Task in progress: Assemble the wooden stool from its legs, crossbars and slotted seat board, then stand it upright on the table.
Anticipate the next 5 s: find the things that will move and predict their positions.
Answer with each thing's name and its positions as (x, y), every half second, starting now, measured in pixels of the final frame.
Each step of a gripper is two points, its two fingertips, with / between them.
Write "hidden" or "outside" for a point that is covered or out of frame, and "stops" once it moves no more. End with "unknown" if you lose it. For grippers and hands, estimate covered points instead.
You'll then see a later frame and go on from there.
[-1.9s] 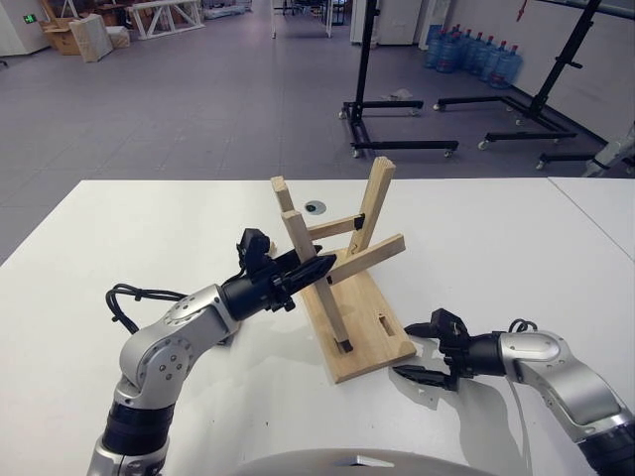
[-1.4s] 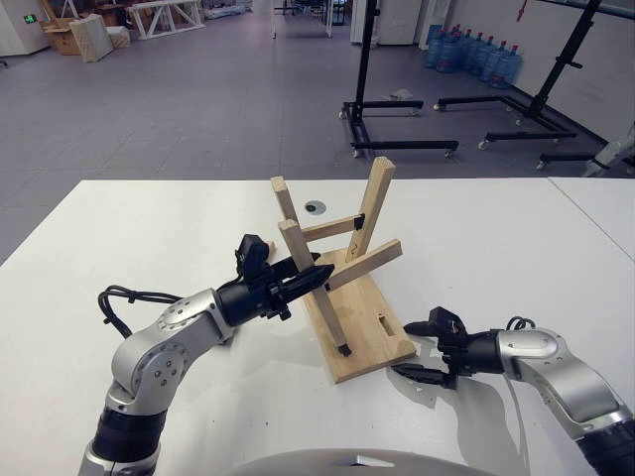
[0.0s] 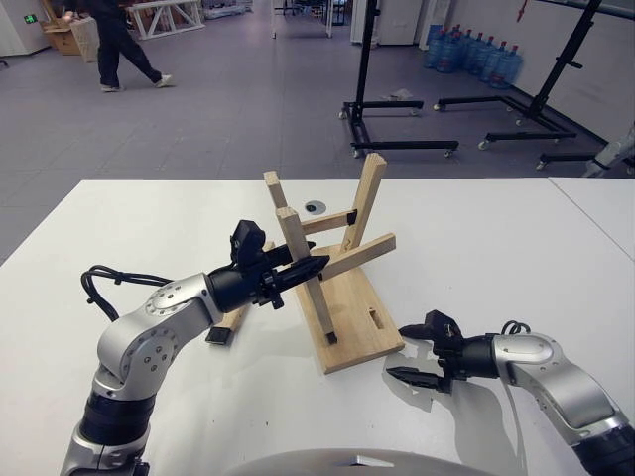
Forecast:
wooden leg with crossbar: (324, 267) (329, 275) (333, 283) (335, 290) (331, 295) (328, 299) stops
slotted wooden leg: (245, 292) (245, 292) (245, 291) (245, 290) (242, 290) (244, 290) (244, 290) (244, 290) (212, 211) (181, 132) (203, 95)
left gripper: (329, 258)/(316, 243) (337, 273)/(323, 253) (341, 291)/(329, 268) (344, 312)/(334, 287) (318, 342)/(304, 310) (307, 345)/(292, 303) (282, 326)/(261, 297) (256, 306)/(230, 292) (224, 236)/(197, 227) (191, 166)/(165, 162) (206, 139)/(181, 136)
right gripper: (386, 370)/(397, 330) (384, 371)/(395, 331) (381, 371)/(395, 331) (379, 369)/(394, 331) (374, 370)/(388, 331) (372, 371)/(386, 332) (374, 371)/(388, 333) (376, 372)/(389, 334) (404, 298)/(419, 272) (433, 225)/(450, 209) (427, 153)/(438, 153)

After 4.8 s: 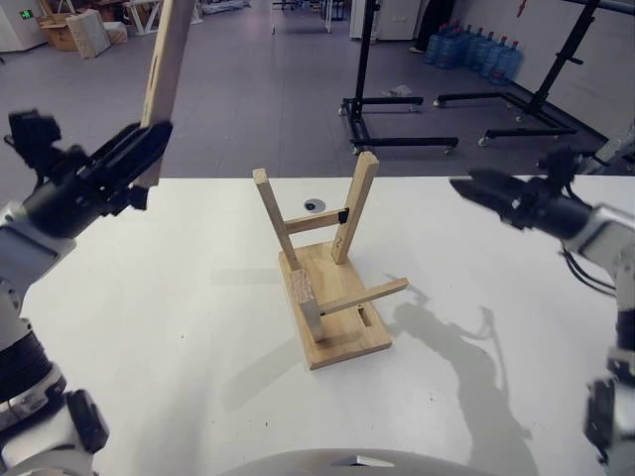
wooden leg with crossbar: (328, 299) (328, 299) (328, 299) (328, 299) (328, 299) (328, 299) (328, 299) (321, 304) (310, 300) (298, 290) (293, 287)
slotted wooden leg: (162, 84) (266, 112) (350, 133) (353, 135) (381, 146) (472, 152) (444, 226) (423, 249) (412, 263) (403, 264) (393, 268)
left gripper: (172, 124)/(145, 123) (259, 161)/(234, 155) (329, 191)/(306, 181) (331, 191)/(309, 180) (307, 187)/(290, 178) (212, 188)/(189, 187) (285, 347)/(265, 326) (306, 356)/(286, 334) (312, 336)/(291, 317) (305, 326)/(284, 305) (261, 322)/(244, 299)
right gripper: (449, 180)/(468, 172) (394, 111)/(392, 125) (349, 57)/(331, 87) (344, 72)/(333, 91) (370, 95)/(367, 103) (456, 119)/(464, 115) (426, 205)/(432, 193) (407, 228)/(410, 215) (396, 244)/(399, 230) (388, 243)/(392, 229) (378, 250)/(382, 234)

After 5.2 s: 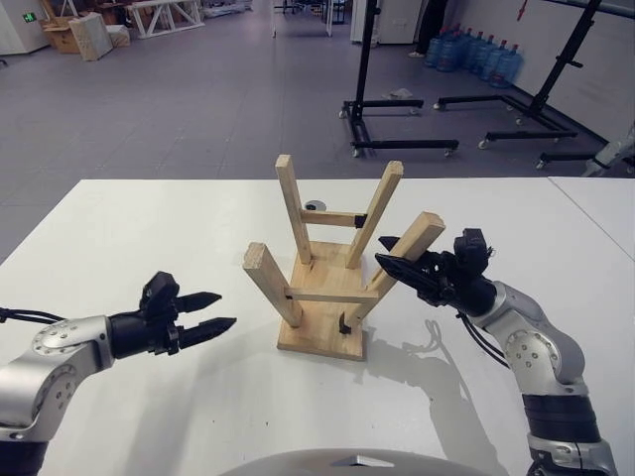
slotted wooden leg: (391, 271) (399, 272) (400, 276) (402, 280) (407, 279) (415, 271) (414, 284) (406, 294) (407, 293) (406, 295) (402, 297)
left gripper: (236, 319)/(222, 297) (220, 266)/(205, 248) (222, 265)/(206, 247) (223, 264)/(207, 247) (225, 265)/(210, 248) (227, 267)/(212, 249) (230, 267)/(215, 249) stops
right gripper: (375, 255)/(378, 238) (382, 256)/(386, 239) (382, 264)/(386, 244) (382, 272)/(387, 249) (388, 272)/(391, 250) (394, 266)/(398, 244) (391, 282)/(395, 257) (382, 295)/(388, 268) (383, 293)/(389, 265) (383, 295)/(389, 268) (378, 299)/(384, 271)

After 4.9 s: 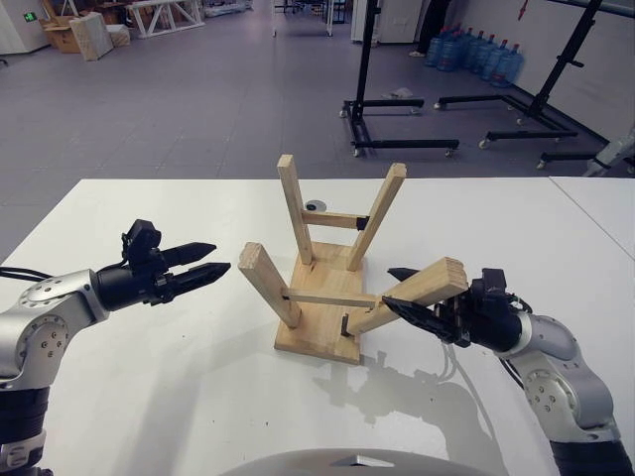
wooden stool seat with two legs: (330, 269) (328, 265) (336, 248) (333, 245) (330, 242) (327, 238) (323, 235) (325, 232) (326, 230) stops
wooden leg with crossbar: (291, 289) (287, 283) (287, 251) (282, 247) (279, 242) (276, 238) (273, 234) (274, 230) (274, 227) (274, 224) (274, 222)
slotted wooden leg: (406, 297) (388, 298) (371, 271) (364, 269) (358, 264) (353, 260) (348, 258) (348, 254) (346, 252) stops
left gripper: (231, 264)/(216, 246) (233, 264)/(219, 245) (228, 266)/(212, 248) (264, 76)/(231, 71) (310, 115)/(298, 94) (331, 210)/(337, 178) (332, 240)/(337, 212) (321, 204)/(329, 174) (316, 203)/(326, 176) (321, 231)/(332, 209) (180, 129)/(158, 119)
right gripper: (382, 297)/(388, 270) (361, 304)/(366, 275) (347, 268)/(357, 247) (339, 265)/(350, 244) (334, 260)/(345, 239) (330, 255)/(341, 236) (325, 253)/(336, 234) (324, 249)/(336, 231) (321, 248)/(335, 230) stops

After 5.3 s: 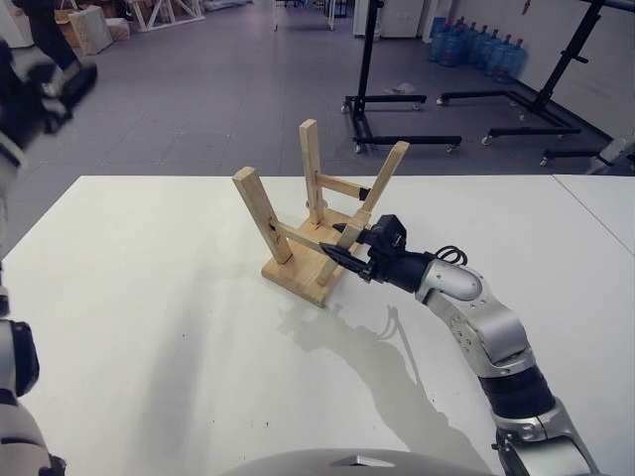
wooden stool seat with two legs: (326, 224) (328, 230) (329, 236) (329, 236) (328, 236) (327, 236) (327, 236) (328, 239) (331, 251) stops
wooden leg with crossbar: (274, 220) (276, 230) (279, 239) (277, 236) (276, 233) (275, 230) (274, 230) (270, 227) (252, 214) stops
slotted wooden leg: (343, 247) (350, 255) (357, 263) (352, 262) (346, 262) (341, 262) (341, 262) (328, 264) (272, 273) (254, 268) (251, 269)
left gripper: (95, 67)/(54, 65) (169, 134)/(138, 129) (242, 200)/(222, 193) (245, 205)/(226, 198) (248, 210)/(229, 202) (253, 218)/(234, 209) (262, 242)/(242, 230) (267, 258)/(246, 245) (254, 249)/(236, 234) (236, 233)/(222, 211) (212, 207)/(189, 188)
right gripper: (319, 243)/(332, 225) (325, 253)/(338, 234) (331, 263)/(343, 242) (323, 271)/(338, 247) (315, 280)/(332, 252) (312, 285)/(331, 254) (330, 275)/(348, 246) (334, 271)/(351, 243) (294, 287)/(313, 257) (316, 306)/(332, 273) (408, 312)/(420, 282)

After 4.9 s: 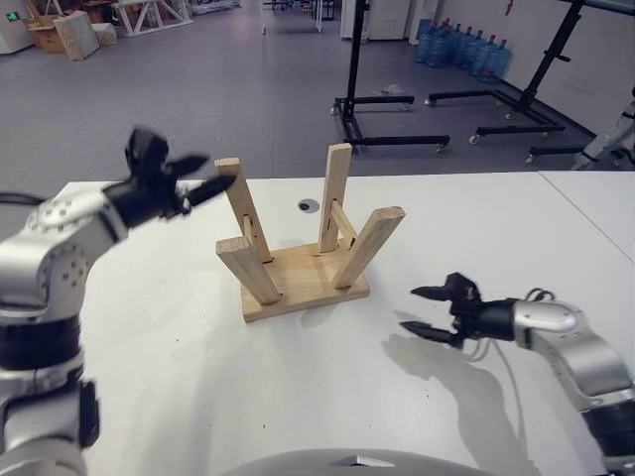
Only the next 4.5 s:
wooden stool seat with two legs: (326, 256) (333, 255) (333, 255) (334, 256) (337, 277) (323, 313) (320, 329) (326, 329) stops
wooden leg with crossbar: (244, 215) (253, 214) (253, 214) (255, 214) (265, 227) (264, 272) (262, 295) stops
slotted wooden leg: (248, 270) (257, 268) (257, 268) (257, 267) (257, 254) (251, 255) (250, 262) stops
left gripper: (236, 177)/(209, 157) (196, 273)/(182, 253) (254, 279)/(240, 254) (266, 268)/(252, 247) (259, 230)/(244, 222) (257, 212)/(245, 214) (264, 216)/(253, 226) (230, 193)/(221, 209) (168, 236)/(163, 240) (170, 356)/(159, 336)
right gripper: (399, 323)/(411, 292) (418, 270)/(426, 240) (391, 241)/(393, 212) (371, 239)/(370, 219) (369, 216)/(368, 208) (352, 212)/(352, 215) (337, 217)/(340, 228) (375, 182)/(378, 202) (452, 246)/(451, 243) (475, 419)/(469, 372)

